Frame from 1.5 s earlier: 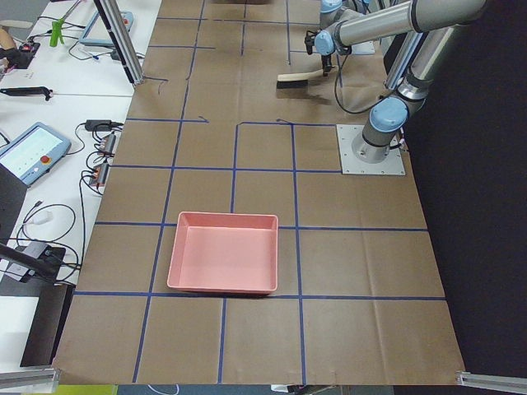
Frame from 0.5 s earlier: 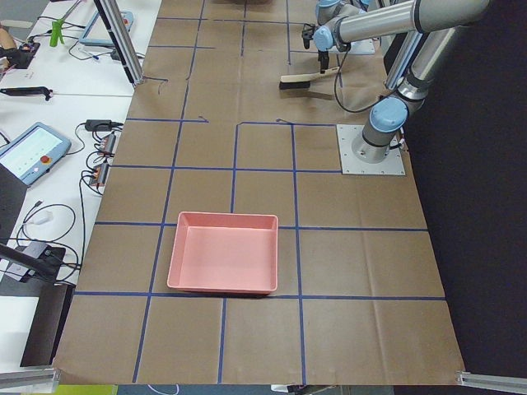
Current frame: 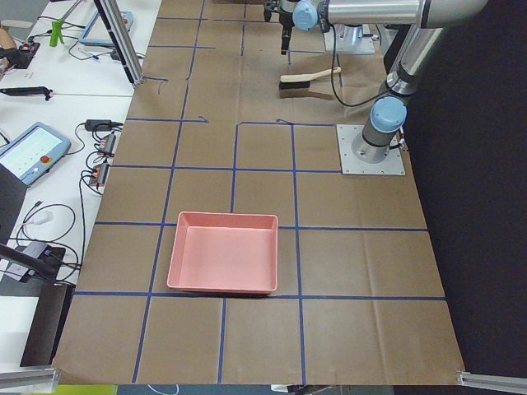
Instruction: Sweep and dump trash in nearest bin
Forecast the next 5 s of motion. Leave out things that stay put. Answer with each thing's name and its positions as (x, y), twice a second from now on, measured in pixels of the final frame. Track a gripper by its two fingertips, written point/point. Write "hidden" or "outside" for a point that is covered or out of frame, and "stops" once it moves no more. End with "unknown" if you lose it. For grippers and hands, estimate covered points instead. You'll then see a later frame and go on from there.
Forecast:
robot's left gripper: (283, 57)/(285, 43) (261, 56)/(263, 40) (260, 60)/(262, 46) (261, 57)/(262, 41) (259, 56)/(261, 40) (257, 53)/(259, 38) (256, 53)/(259, 37) (257, 55)/(259, 39) (258, 58)/(259, 42) (261, 60)/(262, 44) (262, 62)/(263, 46)

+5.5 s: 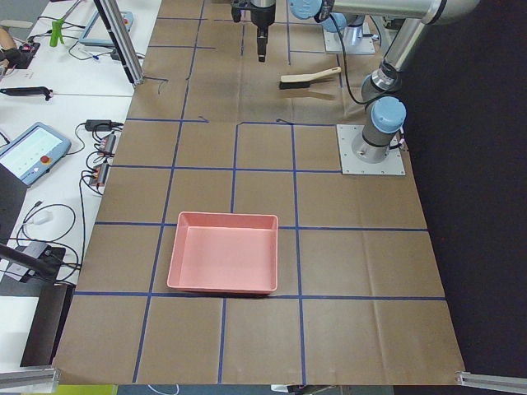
beige dustpan: hidden hidden hidden hidden hidden hidden (217, 7) (214, 35) (211, 63) (213, 72) (211, 74)
robot's right gripper: outside outside outside outside outside outside outside (237, 30)/(235, 27) (234, 62)/(234, 58) (238, 76)/(238, 71) (234, 76)/(234, 72)

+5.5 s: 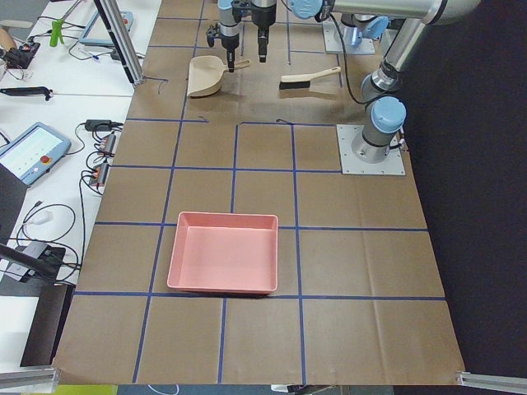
robot's right gripper: (232, 76)/(232, 72) (232, 78)/(232, 74) (229, 78)/(229, 70) (225, 65)/(225, 54) (230, 35)/(230, 23) (247, 4)/outside outside outside outside stops

